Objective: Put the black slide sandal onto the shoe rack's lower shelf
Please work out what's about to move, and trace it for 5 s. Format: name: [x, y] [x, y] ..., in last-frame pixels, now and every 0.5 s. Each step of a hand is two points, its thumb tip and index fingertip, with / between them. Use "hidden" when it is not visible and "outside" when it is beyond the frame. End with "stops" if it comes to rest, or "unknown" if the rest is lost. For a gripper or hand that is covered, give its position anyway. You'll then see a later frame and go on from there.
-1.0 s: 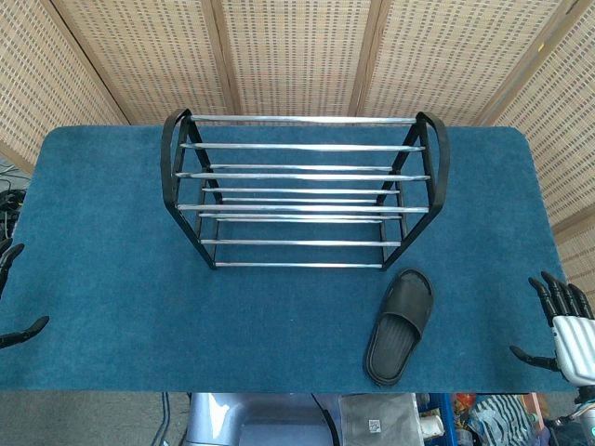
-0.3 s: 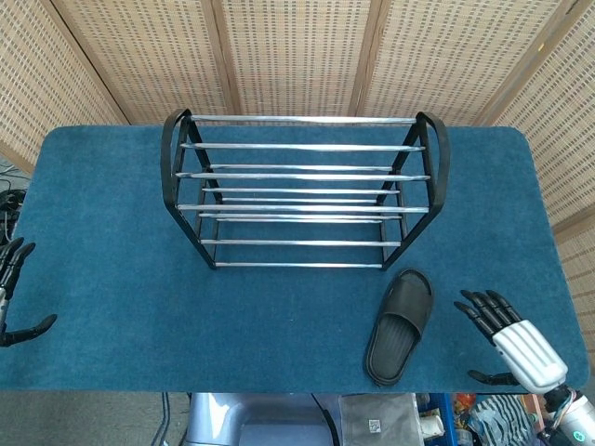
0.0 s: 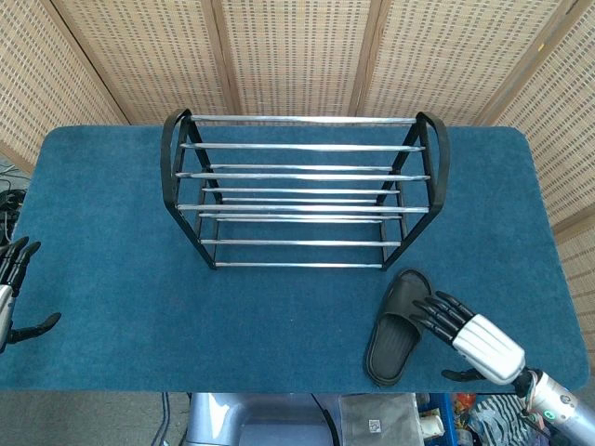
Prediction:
black slide sandal: [400, 326] [400, 326] [400, 326] [399, 326] [398, 326] [398, 327] [396, 326] [385, 330] [365, 326] [347, 304] [345, 278]
right robot hand: [442, 373]/[410, 316] [407, 375]/[363, 336] [404, 375]/[357, 344] [400, 373]/[352, 342] [394, 373]/[348, 346] [385, 372]/[351, 354] [378, 375]/[352, 364] [368, 390]/[345, 383] [354, 392]/[332, 388] [336, 369]/[314, 363] [330, 339]/[310, 332]

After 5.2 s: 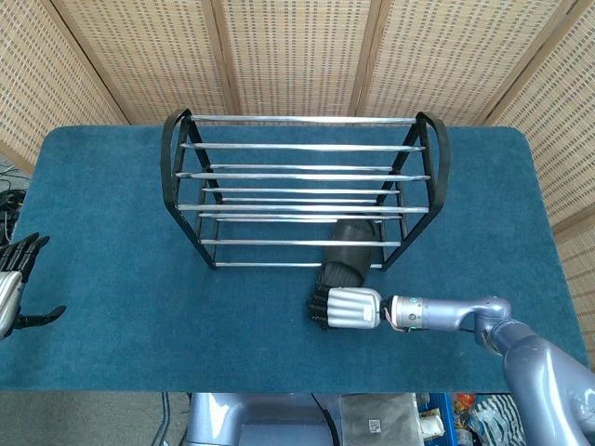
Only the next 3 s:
black slide sandal: [348, 267] [353, 249] [356, 239] [355, 233] [351, 231] stops
left robot hand: [65, 307]/[49, 237] [66, 305]/[50, 236] [67, 304]/[52, 235] [68, 304]/[53, 235] [69, 305]/[54, 236] [67, 308]/[52, 238] [57, 314]/[35, 244]
right robot hand: [331, 325]/[312, 318] [333, 308]/[314, 299] [334, 296]/[315, 286] [334, 287]/[314, 277] [339, 287]/[313, 281] [363, 300]/[341, 293] [417, 327]/[398, 278]

